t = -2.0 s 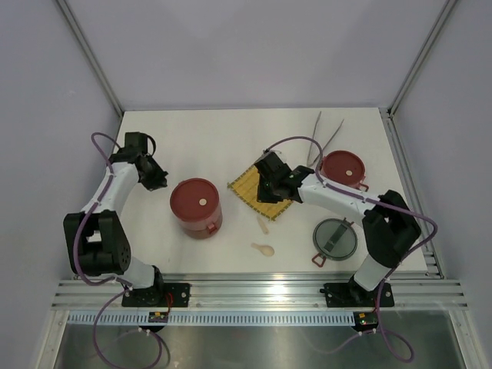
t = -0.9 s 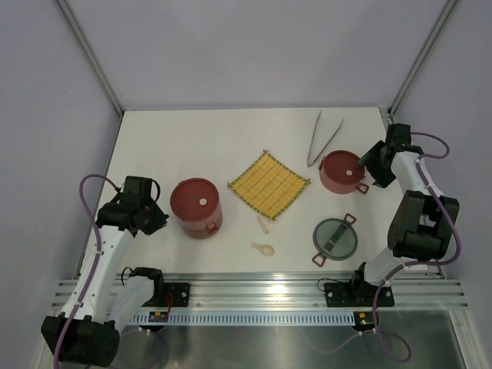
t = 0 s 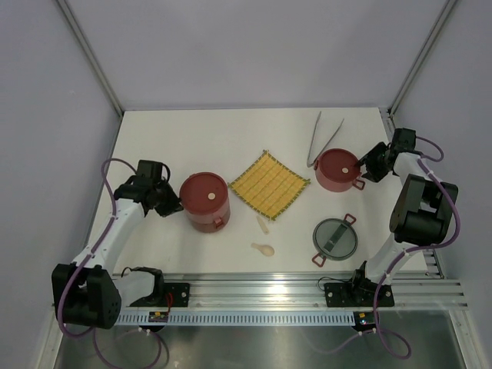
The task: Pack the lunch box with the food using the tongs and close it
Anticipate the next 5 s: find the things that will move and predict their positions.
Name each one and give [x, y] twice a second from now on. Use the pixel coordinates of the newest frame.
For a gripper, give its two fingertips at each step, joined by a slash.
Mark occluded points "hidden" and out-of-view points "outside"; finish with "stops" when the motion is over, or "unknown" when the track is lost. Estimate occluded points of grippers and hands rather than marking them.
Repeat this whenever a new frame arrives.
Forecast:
tall red stacked lunch box: [205, 202] [209, 201] [209, 201] [209, 197] [210, 194] [210, 191] [212, 188] stops
robot's left gripper: [182, 207]/[182, 207] [177, 183]/[177, 183] [165, 159]/[176, 154] [146, 155]/[160, 147] [149, 158]/[163, 150] [152, 161]/[166, 153] [156, 159]/[170, 151] [220, 142]/[237, 141] [267, 146]/[285, 145] [287, 147]/[302, 146] [304, 152]/[317, 150]
robot's right gripper: [355, 166]/[363, 175] [359, 157]/[370, 170] [270, 180]/[289, 181] [224, 233]/[243, 220] [220, 225]/[237, 215] [233, 210]/[250, 205] [247, 194]/[264, 190] [328, 163]/[344, 173] [354, 173]/[364, 185] [354, 171]/[362, 181] [355, 168]/[361, 177]

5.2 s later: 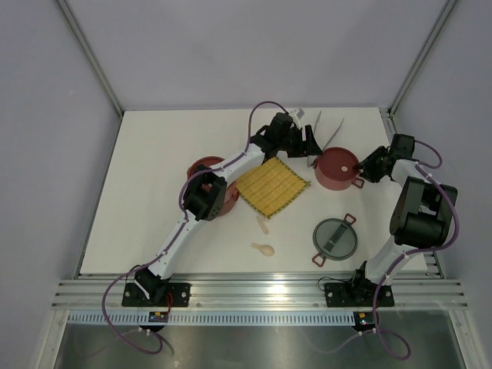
short red lidded container: [337, 168] [337, 167] [336, 165] [335, 165] [334, 165] [330, 171] [327, 175] stops
robot's left gripper: [307, 154]/[320, 152] [310, 153]/[321, 151] [313, 154]/[324, 151] [304, 154]/[318, 152] [294, 129]/[312, 130] [289, 140]/[306, 141] [289, 161]/[306, 160] [288, 160]/[300, 158] [296, 168]/[307, 165] [297, 170]/[306, 167] [300, 174]/[309, 170]
robot's right gripper: [355, 167]/[360, 174] [355, 168]/[359, 173] [353, 167]/[361, 176] [348, 146]/[359, 154] [316, 158]/[326, 164] [309, 172]/[319, 178] [320, 162]/[335, 169] [346, 164]/[357, 175] [344, 168]/[353, 179] [342, 169]/[347, 176] [341, 169]/[346, 174]

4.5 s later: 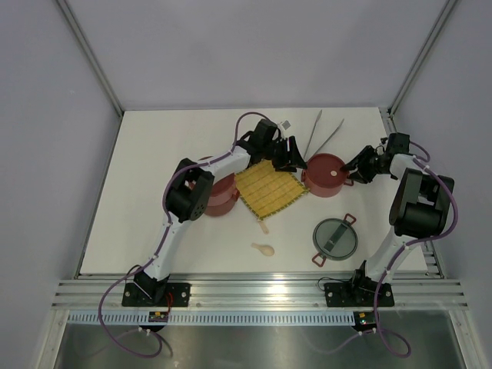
short red lidded container: [327, 175] [326, 173] [325, 171] [325, 170] [324, 169] [324, 169] [324, 169] [324, 168] [327, 166] [332, 162] [331, 165]
robot's left gripper: [297, 170]/[306, 167] [300, 174]/[308, 170] [302, 169]/[310, 165] [302, 167]/[311, 164] [305, 166]/[308, 164] [303, 166]/[311, 163] [303, 164]/[312, 161] [305, 161]/[307, 159] [305, 160]/[307, 159] [307, 142]/[308, 142] [302, 149]/[304, 149]
robot's right gripper: [342, 169]/[347, 176] [341, 169]/[346, 174] [341, 168]/[345, 173] [341, 168]/[345, 173] [341, 169]/[345, 174] [341, 169]/[345, 174] [341, 170]/[345, 174] [341, 169]/[344, 174] [342, 170]/[346, 174] [349, 164]/[353, 168] [346, 168]/[349, 172]

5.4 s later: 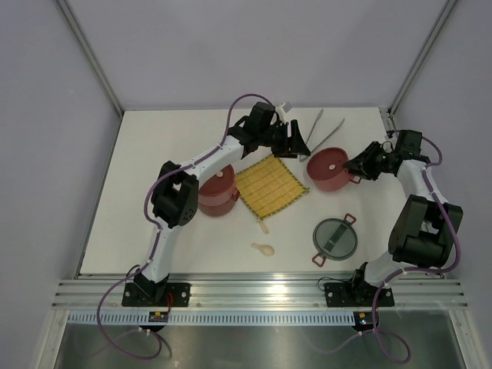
robot's left gripper: [297, 156]/[310, 153] [294, 167]/[309, 164] [298, 157]/[312, 156] [303, 154]/[316, 151] [307, 156]/[315, 153] [303, 162]/[314, 159] [302, 167]/[315, 164] [296, 171]/[311, 168] [296, 169]/[311, 166] stops
robot's right gripper: [344, 166]/[347, 170] [341, 173]/[346, 180] [341, 173]/[348, 182] [341, 174]/[345, 180] [341, 174]/[344, 177] [341, 170]/[346, 175] [341, 169]/[347, 176] [338, 169]/[343, 175] stops

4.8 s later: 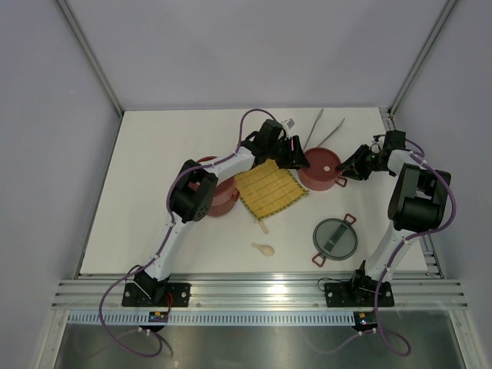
robot's left gripper: [300, 167]/[309, 165] [299, 167]/[311, 164] [299, 165]/[310, 162] [299, 164]/[310, 161] [299, 167]/[306, 165] [294, 171]/[306, 168] [293, 165]/[306, 162] [296, 158]/[310, 155] [296, 161]/[309, 158] [299, 159]/[309, 156] [302, 158]/[306, 156]

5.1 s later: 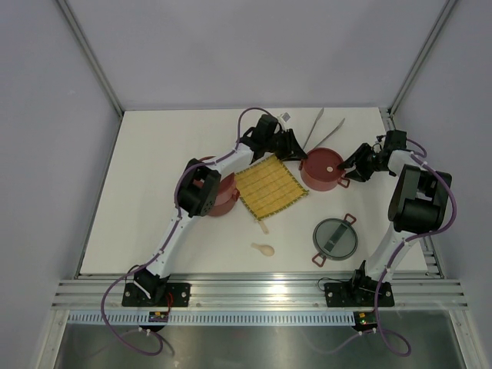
short red lidded container: [323, 169] [323, 170] [323, 171] [320, 164] [299, 144] [258, 151] [219, 157] [211, 166] [206, 167] [204, 167] [202, 168]
robot's left gripper: [302, 158]/[306, 156] [303, 159]/[306, 157] [302, 160]/[305, 159] [298, 155]/[302, 153] [276, 134]/[280, 133] [228, 141]/[232, 140] [190, 152]/[194, 150] [183, 162]/[186, 160] [181, 154]/[183, 153] [180, 147]/[181, 146] [181, 146]/[181, 146]
robot's right gripper: [338, 167]/[344, 175] [339, 169]/[343, 174] [340, 169]/[344, 174] [338, 162]/[342, 167] [322, 143]/[327, 147] [276, 142]/[280, 144] [237, 148]/[243, 150] [229, 160]/[234, 162] [225, 167]/[231, 168] [219, 174]/[225, 176] [219, 175]/[224, 177]

